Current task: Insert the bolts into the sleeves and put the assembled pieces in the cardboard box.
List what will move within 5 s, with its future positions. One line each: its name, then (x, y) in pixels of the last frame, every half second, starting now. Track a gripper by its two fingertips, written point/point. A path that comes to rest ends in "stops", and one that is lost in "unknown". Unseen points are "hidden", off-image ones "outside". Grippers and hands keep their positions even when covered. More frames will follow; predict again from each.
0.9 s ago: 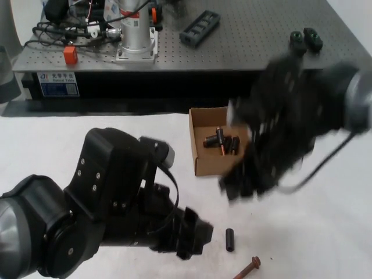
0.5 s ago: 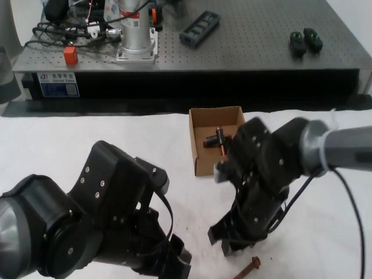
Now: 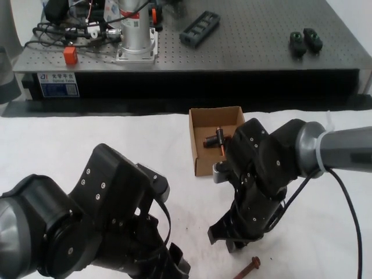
black sleeve: (231, 241) (240, 204) (272, 192) (304, 180) (282, 236) (250, 211) (234, 193) (238, 186) (245, 165) (254, 126) (229, 114)
rusty bolt: (246, 270) (246, 270) (243, 269) (240, 269) (224, 173) (232, 161) (237, 151) (236, 146) (244, 143) (254, 135) (230, 119)
left gripper: (184, 274)/(188, 266) outside outside (254, 278)/(247, 265) (242, 176)/(228, 162) (244, 158)/(236, 149) (244, 145)/(240, 138) (244, 140)/(239, 133) (247, 136)/(228, 128) (245, 143)/(194, 134) (198, 188)/(146, 187)
right gripper: (229, 248)/(237, 245) (238, 210)/(246, 207) (271, 198)/(275, 192) (303, 186)/(305, 176) (277, 247)/(282, 239) (245, 223)/(250, 215) (229, 206)/(234, 197) (233, 199)/(238, 190) (240, 178)/(245, 170) (249, 138)/(255, 130) (223, 115)/(233, 109)

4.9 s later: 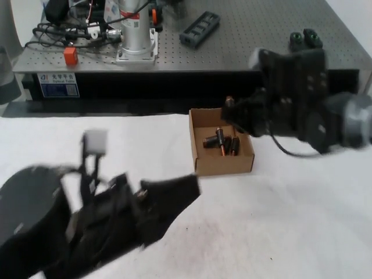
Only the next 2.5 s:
black sleeve: (229, 110) (227, 132) (226, 145) stops
rusty bolt: (230, 115) (227, 135) (225, 146) stops
right gripper: (223, 116)/(232, 110) (222, 112)/(236, 105) (257, 165)/(261, 142) (309, 247)/(295, 202) outside outside

